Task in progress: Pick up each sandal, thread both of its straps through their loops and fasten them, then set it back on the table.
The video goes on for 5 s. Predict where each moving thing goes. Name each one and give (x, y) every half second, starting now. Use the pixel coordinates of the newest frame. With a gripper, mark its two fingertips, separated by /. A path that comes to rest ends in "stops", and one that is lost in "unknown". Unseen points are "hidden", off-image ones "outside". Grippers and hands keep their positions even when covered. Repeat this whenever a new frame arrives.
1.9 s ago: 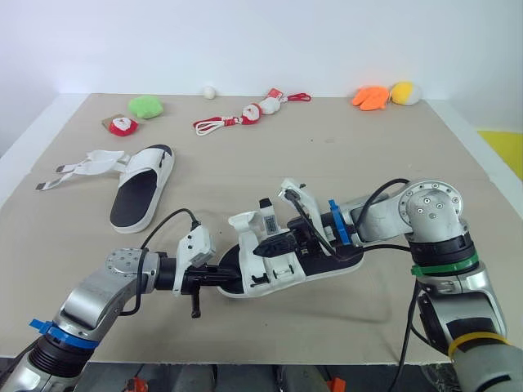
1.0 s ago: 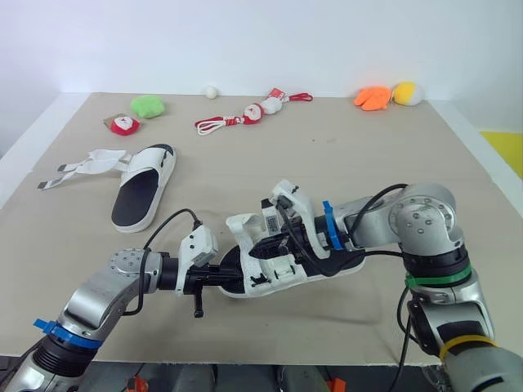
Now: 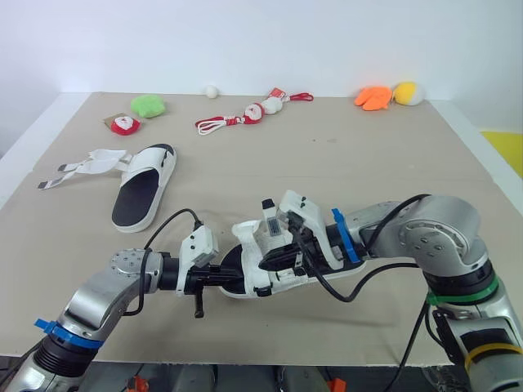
right gripper: (258, 266)/(261, 262) (263, 286)/(266, 282) (276, 305)/(280, 276) (272, 326)/(283, 298) (257, 317)/(265, 298) (272, 321)/(275, 316) (284, 338)/(286, 333) (320, 327)/(303, 287) (296, 313)/(280, 305) (280, 326)/(273, 322) (277, 327)/(272, 324)

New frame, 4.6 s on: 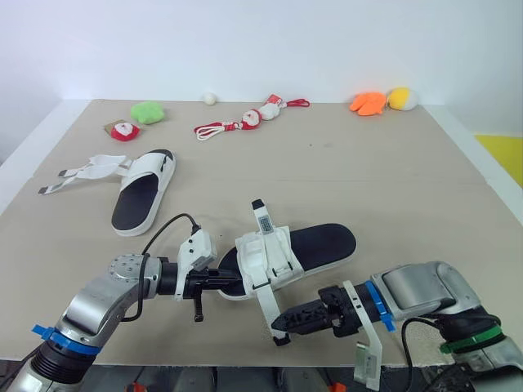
white and black sandal: (284, 259) (284, 259) (284, 259) (284, 256) (284, 253) (284, 251) (283, 250) (283, 248) (282, 247) (282, 247) (277, 249)
left gripper: (242, 279)/(239, 285) (242, 279)/(240, 285) (243, 279)/(240, 285) (242, 279)/(240, 284) (242, 277)/(240, 283) (244, 275)/(241, 281) (245, 275)/(242, 281) (245, 274)/(243, 280) (245, 274)/(243, 279) (245, 275)/(243, 280) (241, 270)/(234, 262)
right gripper: (277, 328)/(271, 325) (277, 327)/(272, 324) (277, 326)/(273, 322) (255, 287)/(254, 282) (227, 232)/(230, 227) (237, 223)/(240, 218) (237, 223)/(240, 218) (240, 222)/(243, 217) (239, 224)/(242, 219) (244, 209)/(250, 188) (268, 194)/(272, 154)

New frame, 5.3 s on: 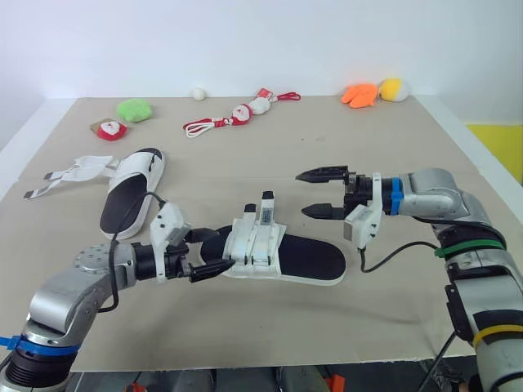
white and black sandal: (270, 251) (272, 250) (271, 248) (293, 213) (375, 186) (411, 190) (412, 191) (413, 191) (416, 192) stops
white and black sandal: (123, 188) (123, 188) (123, 188) (123, 188) (123, 188) (123, 188) (126, 187) (127, 186) (133, 183) (180, 219) (216, 249)
left gripper: (235, 261)/(220, 234) (244, 245)/(226, 215) (250, 234)/(231, 203) (256, 220)/(236, 189) (263, 197)/(240, 167) (221, 169)/(190, 143) (157, 167)/(118, 144) (137, 168)/(112, 149) (139, 163)/(131, 157) (185, 210)/(181, 209) (221, 249)/(217, 250)
right gripper: (301, 211)/(295, 177) (288, 234)/(277, 207) (276, 245)/(265, 229) (296, 205)/(293, 198) (381, 172)/(381, 166) (396, 169)/(418, 148) (303, 171)/(322, 133) (271, 176)/(284, 134) (270, 172)/(284, 131) (272, 174)/(287, 132) (279, 187)/(290, 143)

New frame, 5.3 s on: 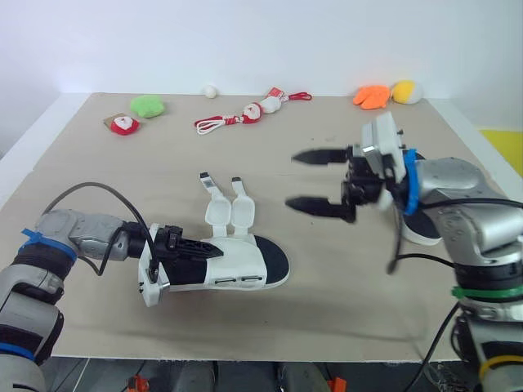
white and black sandal: (420, 194) (415, 191) (415, 191) (414, 191) (410, 191) stops
white and black sandal: (219, 254) (216, 253) (216, 253) (215, 254) (211, 256) (208, 259) (209, 259) (207, 260) (208, 263) (210, 268) (207, 270)
left gripper: (224, 253)/(220, 255) (218, 246)/(214, 254) (199, 220)/(200, 252) (188, 195)/(203, 232) (197, 188)/(203, 210) (207, 182)/(202, 188) (205, 194)/(195, 214) (209, 181)/(203, 189) (229, 198)/(226, 197) (235, 263)/(230, 268) (224, 270)/(221, 312)
right gripper: (285, 202)/(291, 158) (303, 250)/(293, 202) (289, 249)/(287, 214) (269, 251)/(272, 256) (263, 252)/(266, 257) (257, 252)/(260, 257) stops

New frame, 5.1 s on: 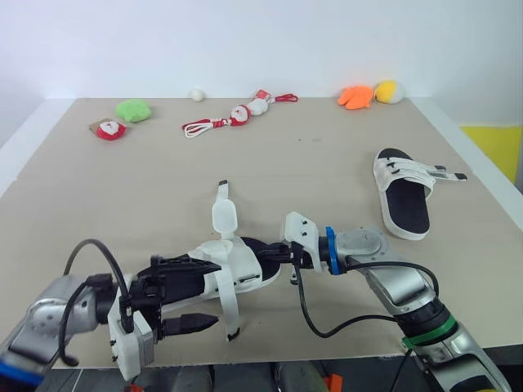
white and black sandal: (207, 270) (206, 270) (206, 261) (207, 253) (209, 251) (207, 249) (206, 247) stops
left gripper: (221, 268)/(219, 319) (216, 295)/(233, 358) (225, 303)/(219, 315) (232, 313)/(210, 286) (233, 332)/(217, 309) (223, 286)/(214, 276) (211, 246)/(208, 247) (196, 231)/(193, 233) (199, 235)/(196, 236) (203, 239)/(199, 240) (203, 247)/(200, 248)

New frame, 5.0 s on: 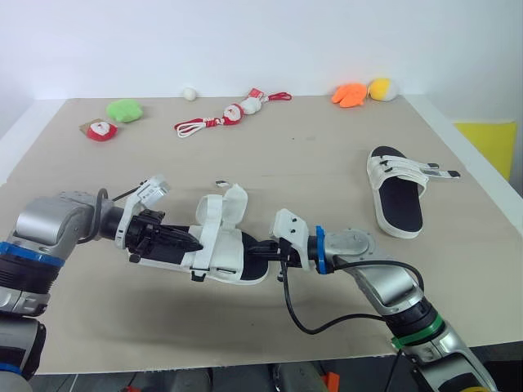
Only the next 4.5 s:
white and black sandal: (203, 247) (203, 248) (203, 248) (203, 248) (203, 248) (201, 250) (200, 255) stops
left gripper: (203, 247)/(200, 248) (194, 263)/(193, 249) (194, 290)/(191, 263) (199, 311)/(192, 280) (202, 303)/(193, 273) (204, 307)/(199, 298) (203, 348)/(200, 344) (185, 338)/(183, 311) (171, 320)/(172, 274) (192, 336)/(200, 300)

